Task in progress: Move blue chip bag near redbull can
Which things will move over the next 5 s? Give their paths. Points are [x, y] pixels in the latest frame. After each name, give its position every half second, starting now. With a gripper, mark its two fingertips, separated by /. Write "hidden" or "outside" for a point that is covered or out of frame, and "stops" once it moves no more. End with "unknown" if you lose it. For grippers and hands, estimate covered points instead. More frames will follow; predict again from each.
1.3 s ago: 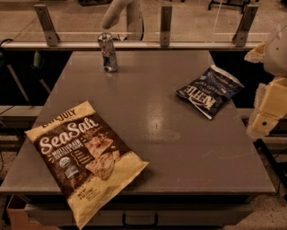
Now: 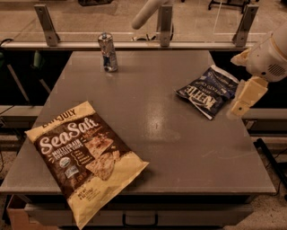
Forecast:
blue chip bag: [210, 91] [210, 91] [209, 89] [213, 85] [216, 77] [220, 69] [213, 63] [202, 59] [181, 54] [166, 55] [151, 57]
robot gripper with yellow fingers: [231, 117]/[232, 61] [219, 115]/[221, 72] [210, 108]/[213, 83] [214, 95]/[218, 80] [218, 80]/[222, 72] [222, 73]/[227, 63] [217, 69]/[221, 57] [207, 65]/[210, 52] [189, 60]/[191, 45] [174, 61]/[175, 47] [159, 63]/[159, 49]

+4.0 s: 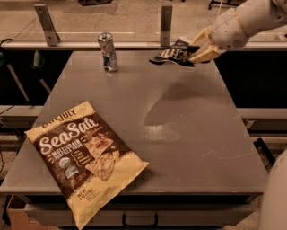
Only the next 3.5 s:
blue chip bag: [181, 54] [166, 55] [151, 57] [140, 59] [137, 62] [138, 67] stops
robot gripper with yellow fingers: [189, 60]/[191, 45] [174, 61]/[175, 47] [159, 63]/[159, 49] [148, 64]/[147, 51] [144, 68]/[144, 55] [143, 76]/[139, 55] [148, 87]/[138, 42] [169, 74]/[166, 19]

